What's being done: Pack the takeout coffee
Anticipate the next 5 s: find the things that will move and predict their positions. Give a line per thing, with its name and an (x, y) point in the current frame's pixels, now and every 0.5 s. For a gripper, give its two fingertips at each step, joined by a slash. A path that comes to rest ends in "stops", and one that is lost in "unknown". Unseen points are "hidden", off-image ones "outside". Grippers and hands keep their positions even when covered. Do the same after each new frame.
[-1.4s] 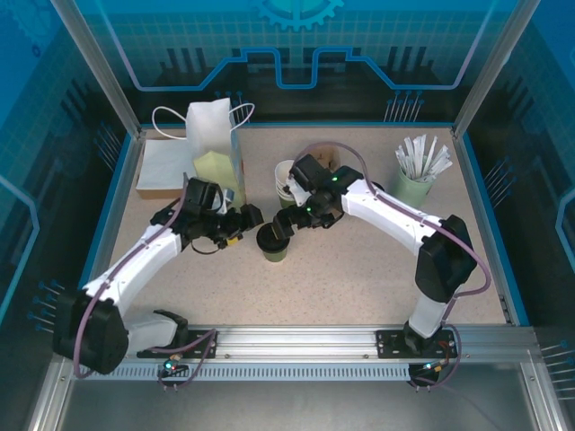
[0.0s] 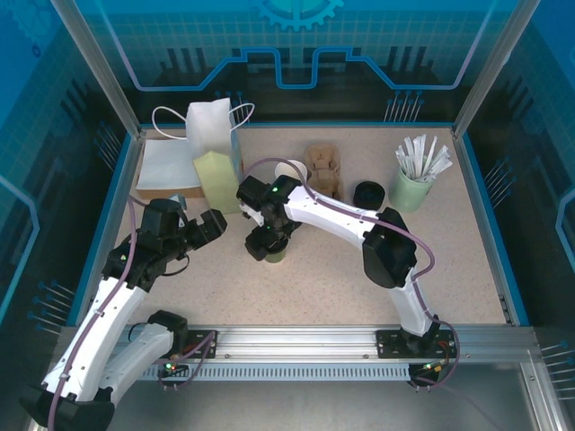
green coffee cup with black lid: (273, 243) (318, 238) (362, 233) (385, 230) (393, 229) (400, 228) stops
green paper bag with white handles: (217, 159) (217, 159) (217, 159) (217, 159) (217, 159) (217, 159) (217, 159) (217, 159) (217, 160) (217, 162) (226, 189)
robot's left gripper: (192, 235)/(220, 220) (192, 236)/(220, 220) (193, 236)/(221, 220) (193, 236)/(221, 221) (194, 236)/(222, 221) (194, 236)/(222, 221) (191, 220)/(219, 204) (165, 150)/(193, 136) (181, 151)/(194, 147) (190, 150)/(190, 150) (201, 191)/(201, 191)
robot's right gripper: (261, 254)/(285, 233) (268, 254)/(289, 235) (338, 240)/(365, 231) (384, 225)/(412, 226) (384, 228)/(415, 230) (386, 228)/(419, 230) (385, 203)/(416, 204) (344, 208)/(372, 203) (345, 213)/(373, 209) (346, 213)/(375, 209) (339, 205)/(361, 201)

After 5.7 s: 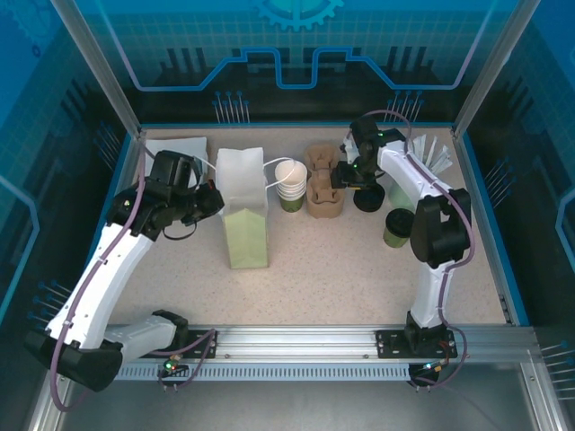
brown pulp cup carrier: (324, 179) (324, 179) (324, 174) (325, 167) (330, 129) (322, 122) (318, 136) (322, 152) (325, 163) (324, 163) (320, 161)
robot's left gripper: (220, 201)/(220, 201) (209, 213)/(226, 205) (199, 210)/(219, 202) (206, 202)/(225, 195) (240, 167)/(251, 166) (290, 158)/(297, 160) (300, 158)/(301, 158) (301, 181)/(301, 181) (304, 191)/(304, 191) (303, 191)/(303, 191) (269, 181)/(283, 186)
robot's right gripper: (335, 187)/(349, 188) (336, 187)/(342, 187) (336, 183)/(339, 183) (340, 172)/(340, 172) (358, 138)/(358, 138) (342, 147)/(342, 147) (341, 150)/(341, 150) (349, 170)/(367, 152) (322, 187)/(335, 148) (322, 175)/(327, 154) (322, 171)/(324, 159)

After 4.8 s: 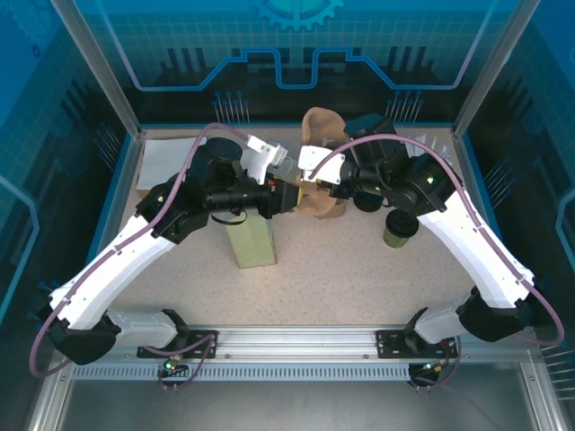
green paper bag with white handles: (246, 208) (246, 208) (246, 208) (250, 209) (259, 213) (261, 220) (256, 226) (252, 228) (252, 228) (254, 230) (257, 235)
brown pulp cup carrier: (320, 162) (321, 161) (328, 163) (327, 163) (303, 155) (285, 157) (272, 157) (257, 162) (245, 177) (245, 195) (251, 209)
robot's left gripper: (297, 189)/(303, 192) (200, 172)/(219, 169) (207, 182)/(222, 178) (217, 188)/(218, 188) (243, 194)/(243, 194) (252, 200)/(252, 200) (225, 209)/(237, 203) (206, 205)/(226, 195) (172, 216)/(194, 203) (192, 215)/(195, 214) (200, 219)/(200, 219)
robot's right gripper: (320, 173)/(323, 160) (323, 171)/(326, 160) (331, 177)/(334, 166) (334, 176)/(337, 166) (304, 165)/(307, 154) (287, 166)/(289, 156) (277, 169)/(278, 159) (261, 168)/(261, 158) (250, 183)/(249, 173) (252, 202)/(250, 193) (257, 220)/(254, 211)

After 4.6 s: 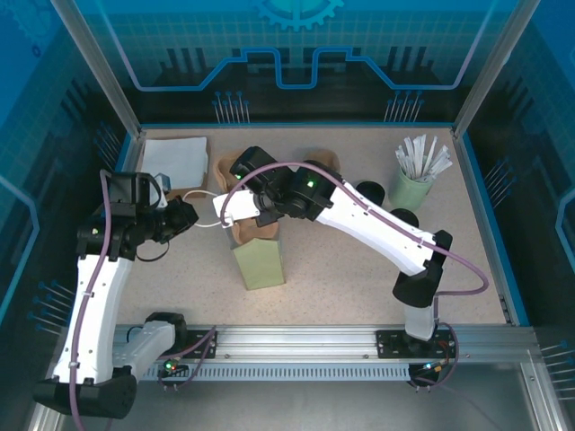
green paper bag with white handles: (254, 231) (257, 236) (261, 241) (265, 245) (266, 248) (266, 246) (267, 245) (268, 245) (270, 244) (273, 242) (274, 241)
brown pulp cup carrier: (246, 198) (252, 212) (258, 225) (264, 233) (266, 236) (267, 235) (272, 237) (274, 240) (275, 244) (278, 248) (280, 251)
robot's left gripper: (194, 216)/(195, 215) (201, 219)/(201, 219) (202, 222)/(202, 222) (204, 221)/(204, 221) (209, 222)/(209, 222) (207, 223)/(207, 223) (203, 224)/(203, 224) (206, 223)/(207, 222) (206, 222)/(207, 221) (206, 221)/(207, 220) (205, 216)/(206, 215)
robot's right gripper: (253, 204)/(251, 196) (258, 222)/(256, 214) (265, 229)/(263, 221) (271, 239)/(270, 231) (272, 245)/(271, 238) (274, 244)/(273, 237) (280, 246)/(279, 239) (280, 248)/(279, 242) (284, 250)/(283, 244) (289, 256)/(288, 250) (293, 258)/(292, 250)

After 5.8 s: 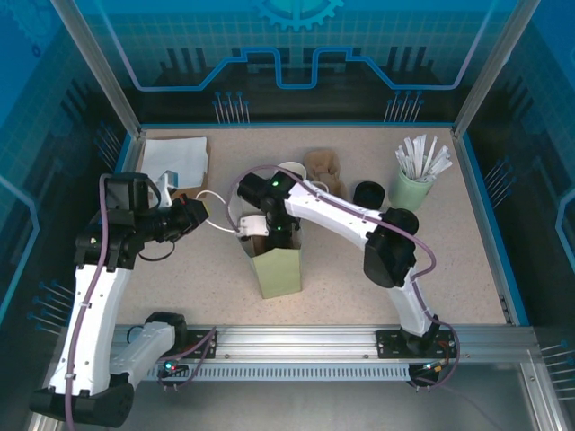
robot's left gripper: (208, 212)/(209, 211) (210, 213)/(213, 212) (204, 215)/(221, 202) (192, 197)/(216, 185) (190, 198)/(215, 188) (190, 181)/(219, 177) (215, 167)/(245, 170) (237, 178)/(258, 188) (248, 189)/(249, 190) (245, 191)/(246, 192) (240, 191)/(251, 195)
robot's right gripper: (278, 256)/(277, 235) (260, 229)/(264, 200) (281, 180)/(302, 147) (334, 174)/(366, 154) (352, 179)/(386, 165) (350, 183)/(383, 171) (357, 186)/(392, 175) (362, 186)/(397, 177) (386, 193)/(422, 191) (392, 223)/(426, 224) (388, 223)/(421, 225)

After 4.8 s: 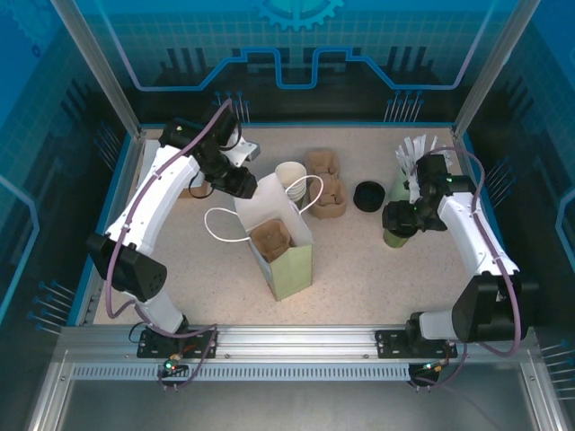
green coffee cup with black lid: (400, 228) (399, 228) (397, 228) (396, 225) (390, 207) (350, 202) (302, 200) (288, 214) (293, 230) (304, 236) (302, 241)
green paper bag with white handles: (277, 237) (277, 237) (277, 237) (277, 237) (281, 236) (286, 235) (292, 234) (291, 236) stops
brown pulp cup carrier: (278, 251) (278, 251) (278, 251) (278, 250) (282, 249) (287, 248) (292, 248) (291, 249) (291, 252) hidden hidden
robot's left gripper: (241, 191)/(251, 195) (240, 192)/(251, 196) (240, 193)/(251, 197) (243, 193)/(250, 195) (248, 193)/(250, 194) (252, 192)/(254, 192) (255, 191)/(257, 191) (256, 192)/(258, 192) (254, 197)/(256, 198) stops
robot's right gripper: (390, 224)/(423, 226) (385, 223)/(417, 225) (382, 226)/(413, 228) (384, 227)/(412, 227) (379, 209)/(409, 205) (357, 191)/(389, 182) (302, 206)/(330, 189) (272, 223)/(299, 205) (279, 237)/(305, 219) (290, 239)/(315, 222) (291, 243)/(315, 224)

